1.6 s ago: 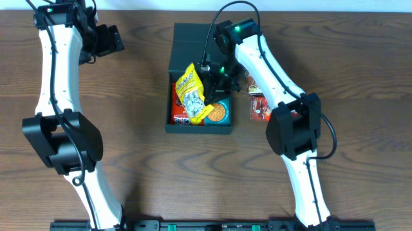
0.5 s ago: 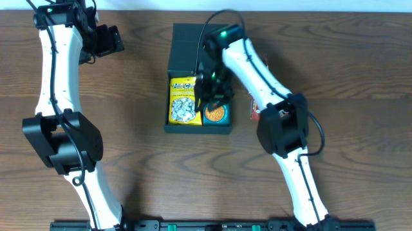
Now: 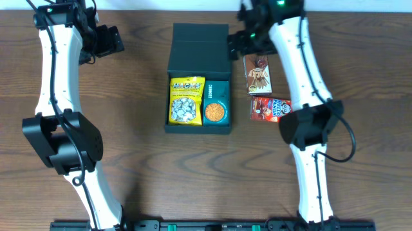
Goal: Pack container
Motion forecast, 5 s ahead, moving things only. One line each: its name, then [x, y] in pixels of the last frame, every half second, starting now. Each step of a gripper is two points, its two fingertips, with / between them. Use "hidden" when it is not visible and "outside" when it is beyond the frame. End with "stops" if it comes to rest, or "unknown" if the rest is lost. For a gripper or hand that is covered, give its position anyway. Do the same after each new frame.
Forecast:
brown Pocky box: [257, 74] [257, 74] [257, 74] [257, 74] [259, 74] [260, 74] [263, 75] [263, 76] [263, 76] [261, 68] [227, 53]
robot's right gripper: [230, 58]/[259, 54] [252, 66]/[281, 63] [248, 76]/[274, 73] [259, 78]/[287, 71] [265, 78]/[294, 72] [241, 83]/[268, 77] [243, 72]/[270, 67] [251, 76]/[277, 69] [250, 81]/[272, 74] [250, 67]/[267, 64] [210, 60]/[229, 58]

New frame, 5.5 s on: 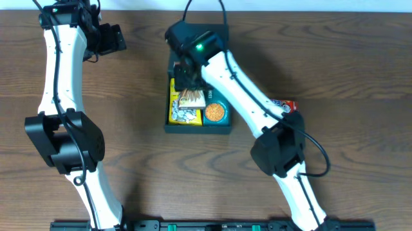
brown Pocky box: [191, 85] [189, 90] [187, 94] [185, 98] stops
robot's right gripper: [181, 91]/[200, 91] [173, 101]/[198, 103] [169, 82]/[200, 83] [179, 82]/[179, 82] [180, 106]/[180, 106] [183, 91]/[183, 91] [261, 87]/[262, 87] [257, 81]/[282, 63] [260, 98]/[272, 74] [266, 115]/[272, 92] [263, 124]/[267, 102]

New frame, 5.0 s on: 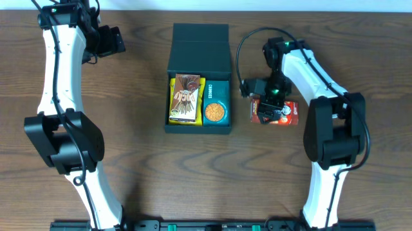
red Hello Panda box: [274, 112] [275, 113] [273, 112] [270, 110] [264, 98] [239, 85] [208, 95] [209, 100] [214, 98] stops
robot's left gripper: [91, 57]/[120, 48] [91, 55]/[120, 47] [91, 55]/[120, 46] [91, 55]/[120, 46] [91, 55]/[120, 46] [91, 55]/[120, 46] [91, 55]/[120, 46] [91, 55]/[120, 47] [91, 56]/[120, 47] [95, 56]/[124, 47] [119, 39]/[141, 33]
robot's right gripper: [263, 124]/[267, 102] [262, 126]/[267, 103] [261, 127]/[265, 106] [259, 124]/[263, 109] [249, 102]/[255, 88] [220, 85]/[232, 73] [190, 99]/[204, 90] [190, 98]/[215, 87] [197, 85]/[203, 81] [213, 88]/[213, 88] [218, 53]/[218, 53]

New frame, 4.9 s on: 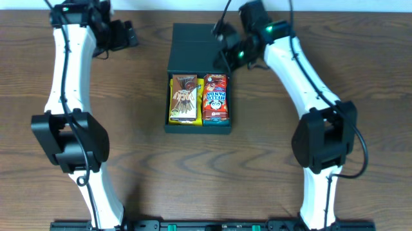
dark green box with hinged lid: [199, 79] [199, 79] [199, 79] [199, 79] [199, 78] [200, 69] [200, 65] [201, 68] [199, 84] [198, 104] [198, 107]
robot's left gripper: [107, 47]/[136, 39] [143, 40]/[144, 40] [163, 50]/[163, 50] [165, 54]/[165, 54] [170, 55]/[170, 55] [175, 46]/[175, 46] [178, 45]/[178, 45] [179, 42]/[180, 42] [185, 58]/[186, 58] [175, 60]/[176, 60] [187, 60]/[188, 60]
robot's right gripper: [213, 65]/[213, 65] [246, 42]/[246, 42] [237, 61]/[237, 61] [234, 62]/[234, 62] [223, 63]/[223, 63] [222, 53]/[222, 53] [225, 39]/[225, 39] [215, 35]/[215, 35] [190, 48]/[190, 48] [217, 34]/[217, 34] [226, 45]/[226, 45]

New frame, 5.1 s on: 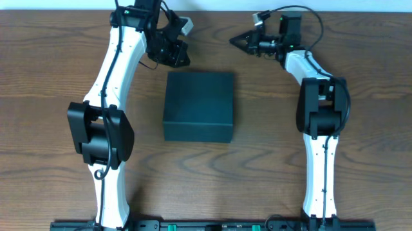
robot's left gripper: [189, 62]/[189, 62] [194, 71]/[194, 71] [196, 79]/[196, 79] [199, 105]/[199, 105] [199, 105]/[200, 106] [199, 106]/[199, 106] [199, 106]/[199, 106] [196, 102]/[196, 103] [171, 61]/[172, 61] [146, 58]/[180, 63] [146, 58]/[180, 63]
robot's right gripper: [231, 41]/[231, 41] [258, 16]/[258, 16] [256, 44]/[256, 44] [238, 96]/[238, 96] [218, 135]/[218, 135] [216, 144]/[216, 144] [216, 138]/[216, 138] [216, 128]/[216, 128] [245, 114]/[252, 112] [231, 122]/[263, 111] [225, 122]/[257, 112]

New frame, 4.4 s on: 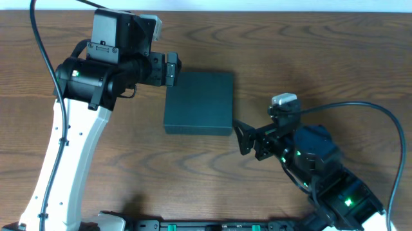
robot's left gripper: [146, 58]/[180, 63] [146, 58]/[180, 63] [107, 76]/[149, 81] [58, 145]/[102, 137] [87, 157]/[123, 151] [96, 156]/[129, 151] [103, 161]/[133, 155] stops
robot's right gripper: [232, 122]/[264, 111] [226, 122]/[258, 112] [221, 124]/[252, 115] [219, 126]/[250, 118] [219, 126]/[250, 118] [219, 126]/[250, 118] [219, 126]/[250, 118] [219, 126]/[250, 118] [229, 134]/[260, 124] [270, 140]/[305, 133] [267, 156]/[299, 149]

